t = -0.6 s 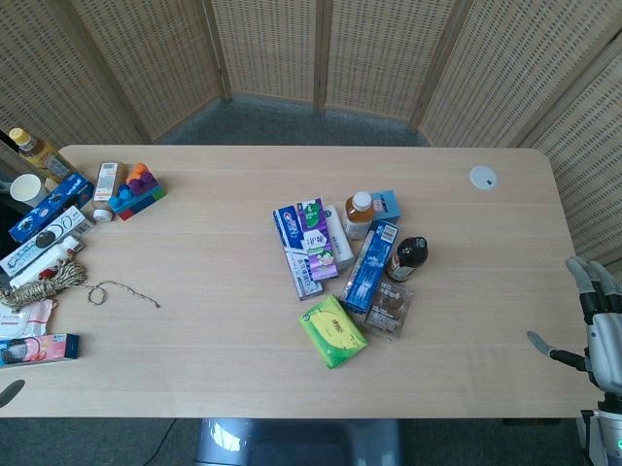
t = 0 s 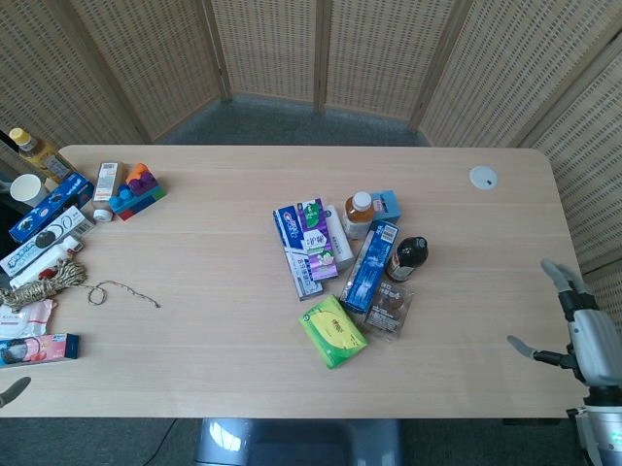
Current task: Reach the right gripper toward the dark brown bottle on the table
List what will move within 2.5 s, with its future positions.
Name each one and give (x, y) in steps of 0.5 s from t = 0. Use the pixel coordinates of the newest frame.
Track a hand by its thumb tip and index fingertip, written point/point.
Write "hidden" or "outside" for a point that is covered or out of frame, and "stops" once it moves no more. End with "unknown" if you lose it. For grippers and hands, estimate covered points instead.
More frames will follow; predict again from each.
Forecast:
left hand: (28, 379)/(2, 298) (35, 375)/(9, 295) (37, 369)/(13, 290) (35, 363)/(11, 285) (31, 357)/(7, 279) (33, 355)/(9, 278)
right hand: (509, 337)/(543, 262) (466, 313)/(487, 247) (430, 290)/(448, 232) (402, 273)/(423, 218) (389, 263)/(412, 217) (393, 257)/(404, 238)

